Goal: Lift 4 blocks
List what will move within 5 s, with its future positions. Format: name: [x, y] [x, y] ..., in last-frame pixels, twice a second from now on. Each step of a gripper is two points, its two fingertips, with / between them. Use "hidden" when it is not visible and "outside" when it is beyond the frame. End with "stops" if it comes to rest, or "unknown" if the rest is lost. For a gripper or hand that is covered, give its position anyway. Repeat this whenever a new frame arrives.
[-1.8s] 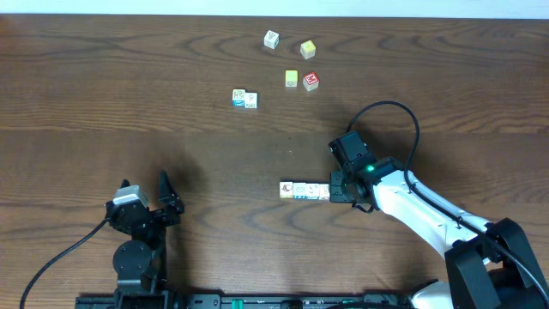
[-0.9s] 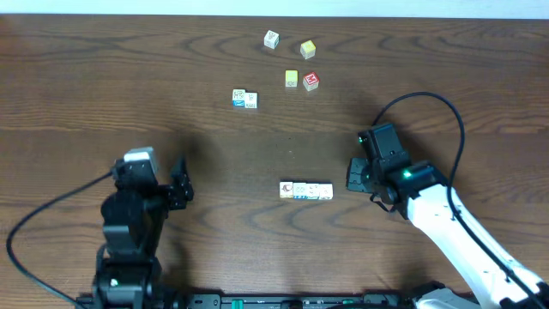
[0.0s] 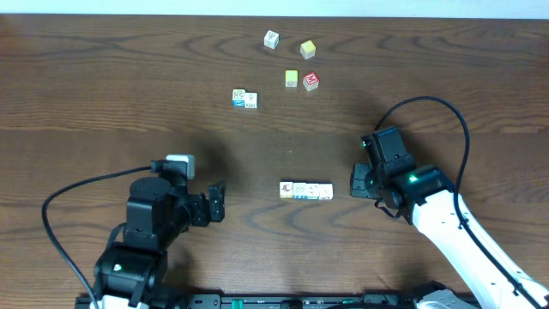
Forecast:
robot's left gripper: [185, 178]/[225, 183] [205, 191]/[207, 191] [209, 184]/[210, 184] [222, 184]/[224, 184] [238, 173]/[239, 173] [246, 181]/[247, 181] [254, 178]/[255, 178] [259, 179]/[260, 179] [260, 180]/[262, 180] [263, 180]/[264, 180] [268, 186]/[269, 186]
robot's right gripper: [363, 179]/[363, 179] [368, 175]/[368, 175] [368, 176]/[368, 176] [373, 171]/[373, 171] [363, 169]/[363, 169] [361, 172]/[361, 172] [363, 175]/[363, 175] [355, 176]/[355, 176] [347, 178]/[347, 178] [342, 184]/[342, 184] [332, 190]/[332, 190]

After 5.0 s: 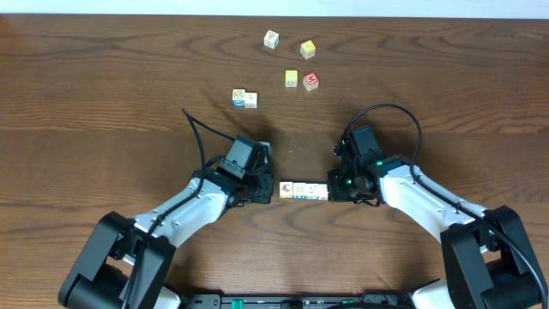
wooden block with blue side: [312, 191] [311, 191] [311, 191] [311, 190] [311, 189] [310, 187] [309, 185] [309, 185] [307, 185] stops
white wooden block: [325, 191] [324, 191] [323, 191] [324, 191] [324, 190] [323, 187] [321, 185] [321, 185] [319, 184] stops
robot's left gripper: [268, 186]/[269, 186] [274, 185]/[275, 185] [275, 186]/[276, 186] [275, 186]/[276, 186] [279, 188]/[280, 188] [278, 187]/[279, 187] stops
robot's right gripper: [332, 190]/[332, 190] [331, 190]/[331, 190] [331, 189]/[331, 189] [331, 189]/[331, 189] [331, 187]/[331, 187] [328, 184]/[328, 184] [326, 182]/[326, 182] [326, 181]/[326, 181] [324, 180]/[324, 180] stops

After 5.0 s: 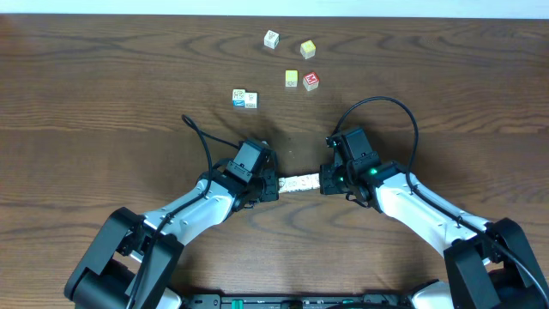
wooden block with yellow side: [281, 185] [282, 180] [282, 180] [282, 178] [282, 178] [282, 176] [282, 173] [281, 171] [281, 168] [281, 165] [283, 160]
wooden block with blue side: [293, 184] [294, 180] [294, 179] [294, 178] [294, 177] [294, 176] [294, 173] [293, 170] [293, 167] [293, 164] [295, 160]
wooden block with blue side: [305, 182] [307, 180] [306, 178] [307, 177] [307, 177] [307, 176] [307, 172] [307, 169] [307, 166] [307, 163] [309, 160]
white wooden block: [318, 180] [320, 180] [320, 177] [320, 176] [321, 176] [321, 174] [320, 171] [320, 167] [320, 164] [321, 161] [323, 159]
robot's left gripper: [275, 186]/[276, 186] [276, 179]/[277, 179] [275, 180]/[276, 179] [275, 178]/[276, 178] [276, 177]/[277, 177] [276, 176]/[277, 176] [276, 173]/[277, 173] [275, 169]/[276, 168] [275, 165]/[276, 165] [275, 164]/[276, 164] [276, 159]/[277, 159]
robot's right gripper: [324, 176]/[324, 176] [325, 177]/[325, 177] [324, 175]/[324, 175] [325, 172]/[325, 172] [326, 172]/[326, 172] [326, 170]/[326, 170] [326, 169]/[326, 169] [325, 164]/[325, 164] [327, 159]/[327, 159] [327, 157]/[327, 157] [328, 154]/[328, 154]

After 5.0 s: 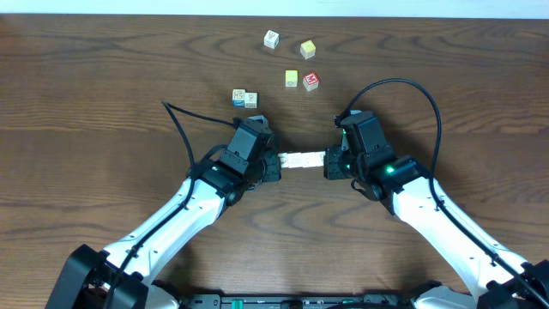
wooden block with yellow side: [283, 160] [283, 160] [283, 159] [282, 158] [283, 157] [283, 156] [284, 152] stops
wooden block with blue side: [295, 160] [295, 159] [295, 158] [295, 157] [295, 156] [295, 155] stops
robot's left gripper: [276, 159]/[277, 159] [276, 158]/[277, 158] [276, 158]/[277, 158] [276, 156]/[277, 156] [276, 156]/[277, 156] [277, 154]/[278, 154] [277, 148]/[278, 148] stops

